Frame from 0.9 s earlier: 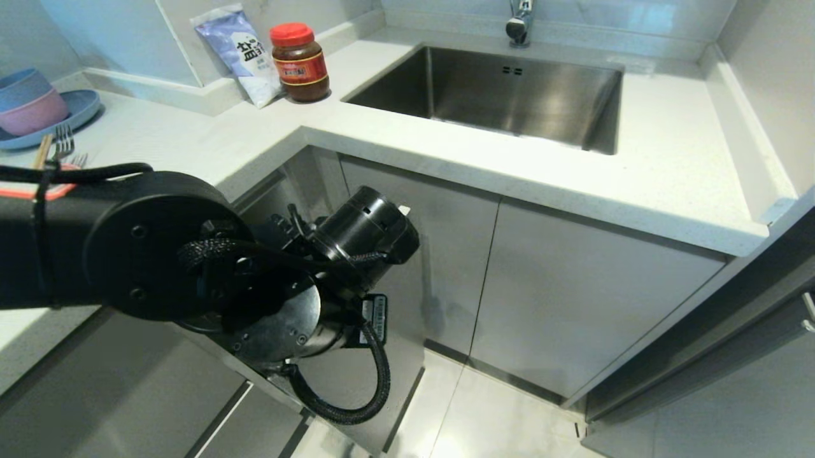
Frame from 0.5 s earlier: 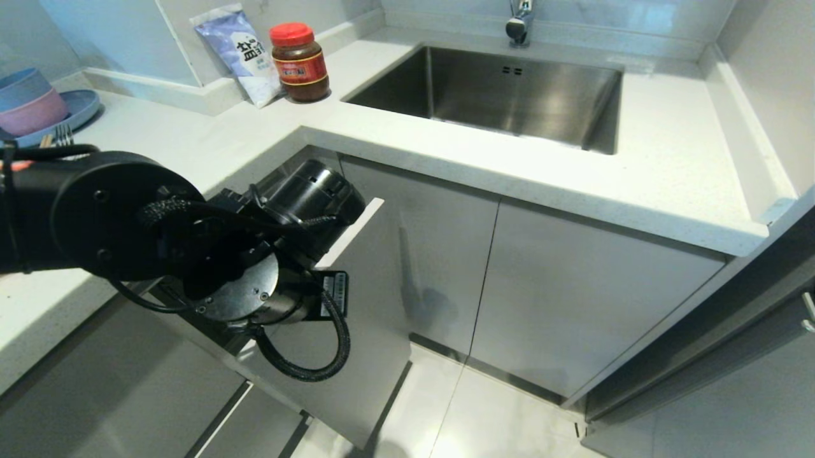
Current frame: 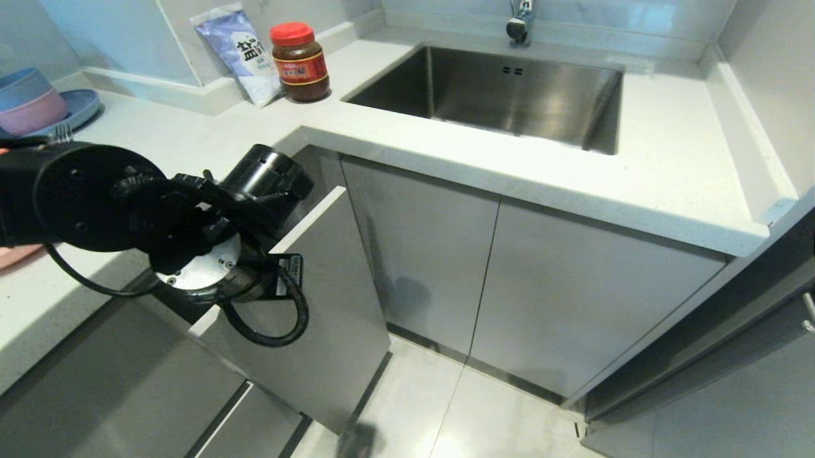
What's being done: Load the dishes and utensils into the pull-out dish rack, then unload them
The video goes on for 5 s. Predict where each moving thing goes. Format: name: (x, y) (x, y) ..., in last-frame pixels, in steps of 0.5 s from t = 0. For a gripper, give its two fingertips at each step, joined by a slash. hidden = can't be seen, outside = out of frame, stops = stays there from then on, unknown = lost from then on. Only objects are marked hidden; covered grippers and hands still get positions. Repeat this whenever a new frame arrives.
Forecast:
gray pull-out dish rack drawer: (304, 317) (279, 305) (267, 300) stops
robot's left gripper: (267, 286)/(268, 286) (213, 270)/(215, 270) (206, 269)/(207, 269) (214, 266)/(215, 266) (193, 240)/(194, 240) (7, 174)/(8, 173) outside outside outside stops

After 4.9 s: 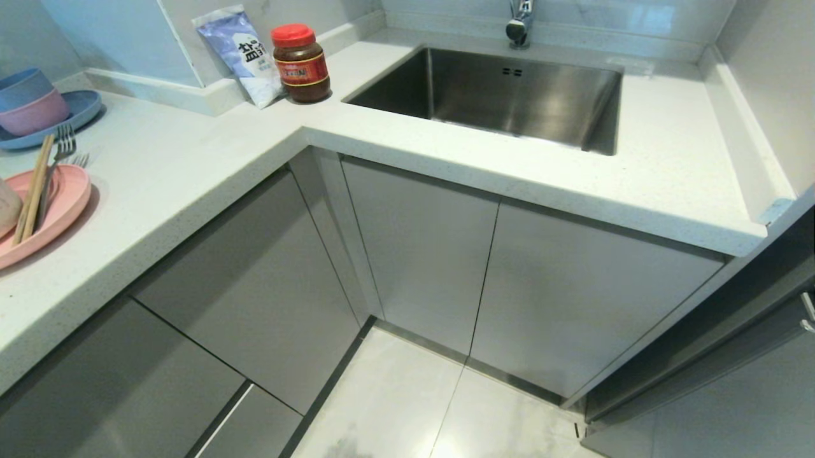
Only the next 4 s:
gray pull-out dish rack drawer: (264, 298) (266, 301) (275, 310) (287, 328) (296, 346) (305, 363) (311, 377) stops

